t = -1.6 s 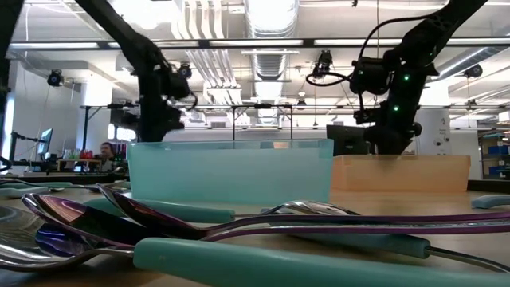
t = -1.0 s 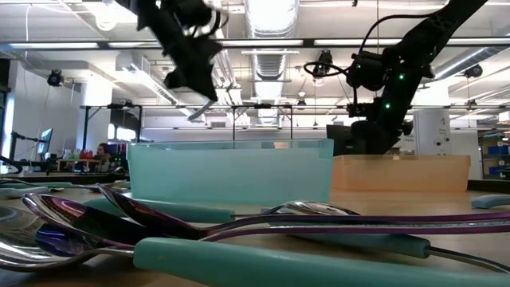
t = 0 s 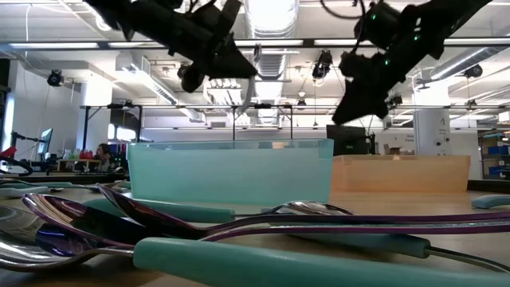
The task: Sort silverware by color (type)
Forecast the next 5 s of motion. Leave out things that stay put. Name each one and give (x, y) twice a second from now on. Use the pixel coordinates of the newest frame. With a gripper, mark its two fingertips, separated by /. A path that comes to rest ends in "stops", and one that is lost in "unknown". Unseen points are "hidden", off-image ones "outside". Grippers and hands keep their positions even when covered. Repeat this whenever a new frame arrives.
silver spoon with grey-blue handle: (252, 78) (277, 76) (302, 75) (314, 70) (317, 63) (316, 62) (316, 63) (317, 61) (327, 53) (359, 21) hidden
robot's left gripper: (255, 73)/(256, 72) (272, 71)/(273, 70) (308, 69)/(309, 68) (316, 59)/(317, 58) (318, 54)/(319, 53) (318, 54)/(318, 53) (317, 55)/(318, 54) (317, 60)/(319, 57) (313, 66)/(320, 56) (289, 91)/(296, 84) (261, 116)/(268, 112)
robot's right gripper: (336, 121)/(338, 124) (323, 88)/(324, 94) (318, 79)/(319, 87) (319, 77)/(320, 89) (318, 78)/(319, 85) (315, 77)/(315, 83) (309, 83)/(309, 87) (310, 82)/(311, 85) (319, 75)/(319, 78) (347, 57)/(347, 61) outside

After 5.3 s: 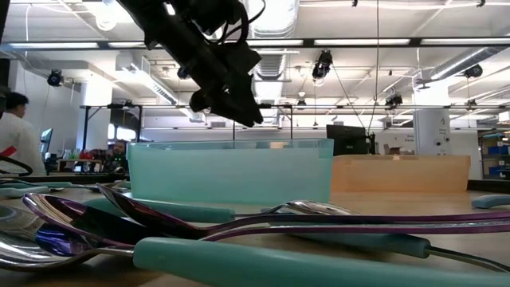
iridescent spoon with teal-wrapped handle: hidden hidden hidden hidden hidden hidden hidden hidden hidden (2, 169) (4, 199)
robot's left gripper: (253, 124)/(260, 121) (213, 131)/(220, 128) (108, 119)/(112, 117) (6, 127)/(2, 125) outside outside outside outside outside outside outside

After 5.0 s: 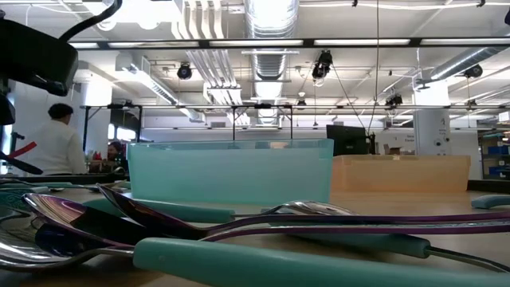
iridescent spoon with teal-wrapped handle: (4, 199) (4, 199) (4, 198) (6, 166) (62, 89) (186, 41) (248, 33) (276, 22) (300, 8) (314, 28) (327, 49)
robot's left gripper: outside outside outside outside (126, 74)/(126, 74) (224, 11)/(224, 11) outside outside outside outside outside
robot's right gripper: outside outside outside outside outside (333, 18)/(328, 42) outside/(296, 11) (293, 2)/(289, 21) outside/(287, 12) (288, 2)/(288, 3) (291, 8)/(291, 9)

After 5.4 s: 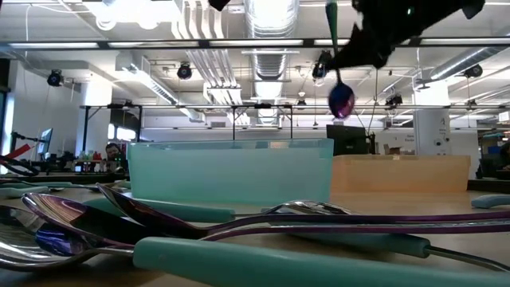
iridescent spoon with teal-wrapped handle: (337, 65) (362, 108) (380, 138) (384, 145) hidden hidden hidden hidden hidden hidden hidden
robot's left gripper: outside outside (277, 18)/(287, 13) (213, 75)/(221, 75) (161, 116)/(164, 119) (137, 152)/(139, 155) (150, 164)/(152, 166) (143, 178)/(147, 181) (137, 194)/(139, 196) (155, 178)/(157, 179) (172, 144)/(174, 143)
robot's right gripper: (325, 67)/(325, 67) (372, 123)/(373, 123) (382, 150)/(382, 150) (393, 153)/(393, 153) (391, 155)/(392, 154) (392, 155)/(392, 154) (390, 157)/(391, 155) (388, 158)/(389, 157) (388, 159)/(389, 158) (388, 159)/(389, 157) (384, 155)/(386, 155)

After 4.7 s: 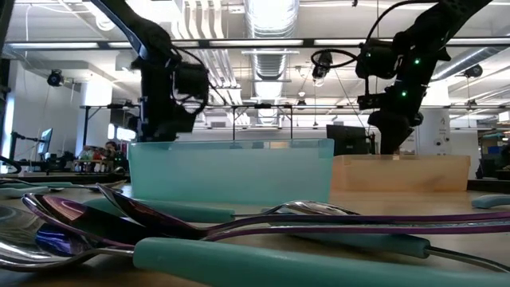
utensil with grey-blue handle: (496, 201) (496, 201) (496, 201) (496, 201) (496, 201) (496, 201) (496, 201) (496, 201) (496, 201) (491, 200) (484, 182)
robot's left gripper: (156, 168)/(159, 169) (196, 118)/(198, 116) (207, 113)/(209, 109) (204, 128)/(207, 122) (206, 128)/(209, 123) (202, 130)/(204, 125) (202, 130)/(204, 125) (198, 131)/(200, 127) (190, 135)/(191, 131) stops
robot's right gripper: (387, 157)/(389, 156) (383, 155)/(385, 155) (383, 155)/(385, 155) (389, 156)/(390, 157) (382, 132)/(383, 134) (415, 94)/(415, 101) (488, 84)/(482, 94) outside/(506, 144) outside outside outside

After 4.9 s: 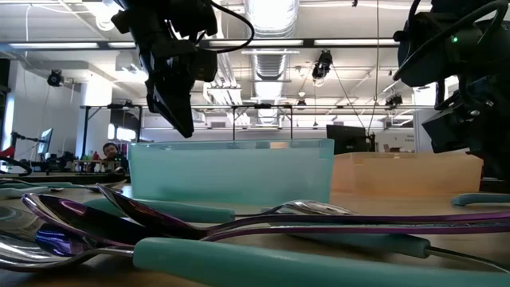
utensil with grey-blue handle: (488, 199) (472, 132) hidden hidden hidden hidden hidden hidden hidden hidden hidden
teal plastic bin: (230, 171) (230, 171) (230, 171) (230, 171) (230, 171) (211, 172) (182, 173) (182, 173) (204, 173) (239, 173) (239, 173)
robot's left gripper: (188, 136)/(189, 132) (187, 137)/(189, 133) (185, 141)/(187, 138) (185, 141)/(186, 139) (185, 142)/(186, 139) (136, 150)/(137, 150) (173, 146)/(174, 143) (116, 133)/(120, 134) (125, 152)/(129, 152) (103, 148)/(106, 147) (63, 166)/(65, 169)
robot's right gripper: outside (506, 121)/(504, 121) outside outside outside outside (506, 99)/(495, 105) (501, 103)/(490, 108) (504, 105)/(492, 111) (503, 106)/(492, 111) (489, 110)/(479, 114)

